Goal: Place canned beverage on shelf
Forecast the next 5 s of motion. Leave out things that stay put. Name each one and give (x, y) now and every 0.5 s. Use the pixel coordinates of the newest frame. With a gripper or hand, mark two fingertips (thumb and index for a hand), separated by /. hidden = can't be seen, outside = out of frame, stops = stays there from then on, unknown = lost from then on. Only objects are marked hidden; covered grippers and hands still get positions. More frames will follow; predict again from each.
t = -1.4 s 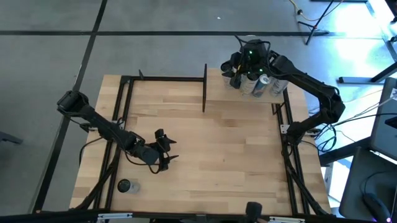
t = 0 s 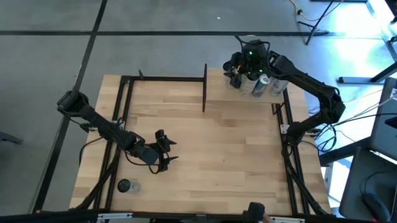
robot's left gripper: (177, 144)/(178, 157) (177, 144)/(178, 157) (177, 144)/(178, 157) (177, 144)/(179, 156) (178, 144)/(179, 156) (181, 143)/(183, 155) (180, 148)/(181, 161) (151, 159)/(153, 173) (136, 176)/(137, 189) (130, 177)/(130, 191) (128, 179)/(128, 193)
robot's right gripper: (224, 73)/(229, 63) (228, 73)/(232, 63) (230, 74)/(234, 64) (230, 75)/(235, 63) (227, 73)/(232, 58) (211, 132)/(210, 115) (211, 172)/(203, 156) (211, 189)/(203, 171) (211, 195)/(204, 176) stops

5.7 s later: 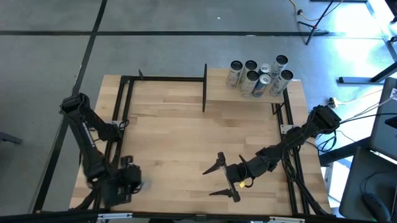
white can with dark lid: (140, 184) (167, 165) hidden hidden hidden (184, 152) (184, 152) (184, 152) (184, 152) (184, 152) hidden
robot's left gripper: (139, 176)/(139, 187) (167, 160)/(166, 170) (179, 146)/(178, 156) (187, 146)/(186, 156) (187, 143)/(184, 157) (170, 141)/(170, 155) (168, 147)/(167, 160) stops
robot's right gripper: (209, 193)/(203, 174) (207, 188)/(203, 170) (202, 163)/(203, 146) (200, 148)/(201, 133) (200, 146)/(201, 131) (196, 151)/(196, 135) (186, 152)/(187, 136) (181, 156)/(182, 140) (181, 158)/(181, 143) (183, 156)/(183, 146) (202, 135)/(203, 125)

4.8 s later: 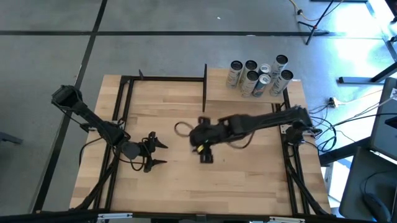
robot's left gripper: (168, 149)/(167, 162) (168, 149)/(167, 161) (168, 148)/(167, 161) (169, 145)/(169, 158) (170, 145)/(169, 158) (170, 145)/(169, 158) (171, 141)/(172, 154) (173, 139)/(174, 149) (176, 132)/(176, 134) (165, 127)/(165, 127) (161, 127)/(161, 127)
robot's right gripper: (191, 149)/(191, 138) (213, 114)/(215, 103) (226, 91)/(228, 81) (230, 88)/(232, 79) (229, 88)/(231, 78) (230, 86)/(234, 72) (225, 85)/(231, 72) (218, 139)/(217, 133) (228, 132)/(228, 130) (240, 129)/(240, 127) (245, 124)/(245, 122)

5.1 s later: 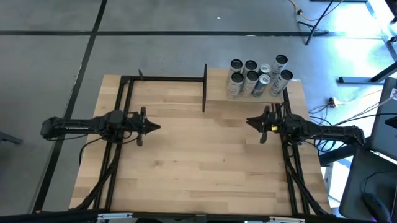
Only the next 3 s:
human hand: outside outside outside outside (387, 219)/(391, 206) (381, 218)/(383, 205) (374, 218)/(375, 204)

